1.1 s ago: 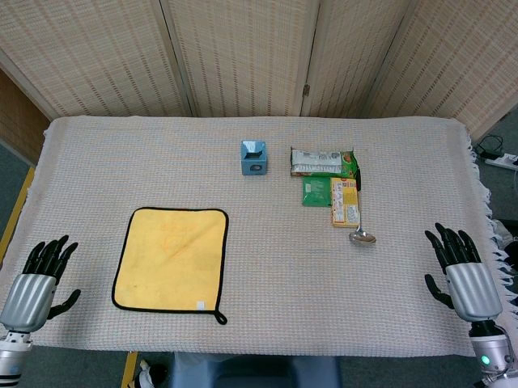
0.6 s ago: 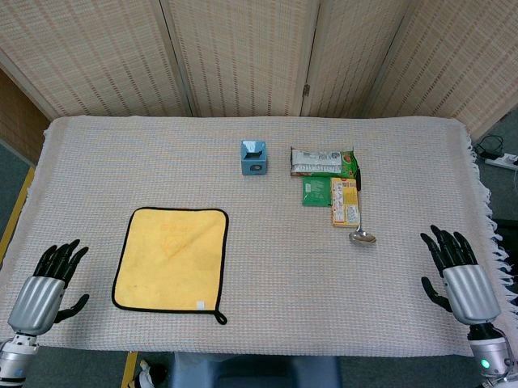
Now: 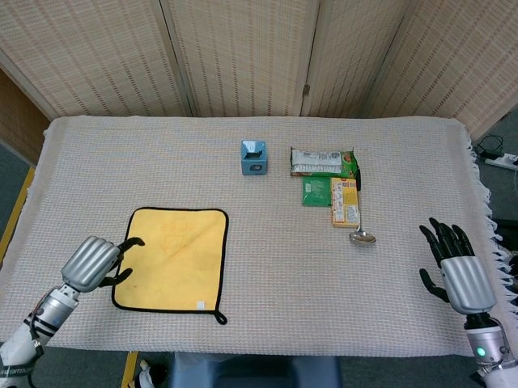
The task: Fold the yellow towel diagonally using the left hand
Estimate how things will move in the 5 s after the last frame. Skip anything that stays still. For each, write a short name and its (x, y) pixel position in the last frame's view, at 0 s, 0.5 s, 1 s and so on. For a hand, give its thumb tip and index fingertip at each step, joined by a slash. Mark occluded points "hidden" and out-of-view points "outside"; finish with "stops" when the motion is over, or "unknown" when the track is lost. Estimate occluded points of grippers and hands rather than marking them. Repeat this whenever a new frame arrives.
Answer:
left robot hand: (130, 270)/(143, 244) (158, 245)/(170, 229) (178, 230)/(189, 215) (192, 224)/(202, 210) (200, 220)/(210, 207) (208, 219)/(216, 206) (212, 219)/(220, 207) (216, 220)/(224, 209) (216, 221)/(223, 211) (215, 221)/(220, 214) (213, 221)/(218, 214)
right robot hand: (422, 270)/(421, 226) (427, 270)/(427, 227) (435, 274)/(436, 230) (436, 271)/(437, 228) (439, 271)/(441, 228) (442, 272)/(445, 229) (443, 274)/(446, 231) (445, 274)/(448, 231) (446, 274)/(449, 231) (445, 275)/(448, 232) (443, 276)/(444, 233)

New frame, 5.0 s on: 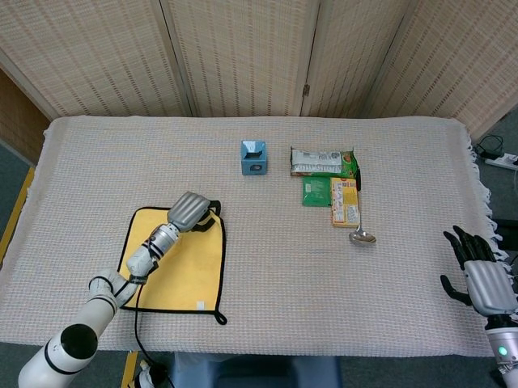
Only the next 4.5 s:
yellow towel with dark backing: (171, 262) (168, 264) (164, 269) (161, 271) (158, 273) (156, 274) stops
left robot hand: (213, 221)/(218, 214) (193, 229)/(197, 223) (167, 246)/(172, 239) (152, 267)/(156, 259) (140, 279)/(145, 271) (129, 289)/(133, 281) (122, 296)/(126, 285) (105, 292)/(109, 272) (78, 282)/(82, 250) (59, 272)/(62, 239)
right robot hand: (443, 276)/(444, 233) (435, 280)/(436, 235) (433, 282)/(433, 237) (430, 285)/(430, 240) (427, 287)/(426, 242) (424, 289)/(422, 245) (422, 289)/(421, 246) (422, 290)/(420, 246) (422, 290)/(420, 247) (430, 283)/(432, 239)

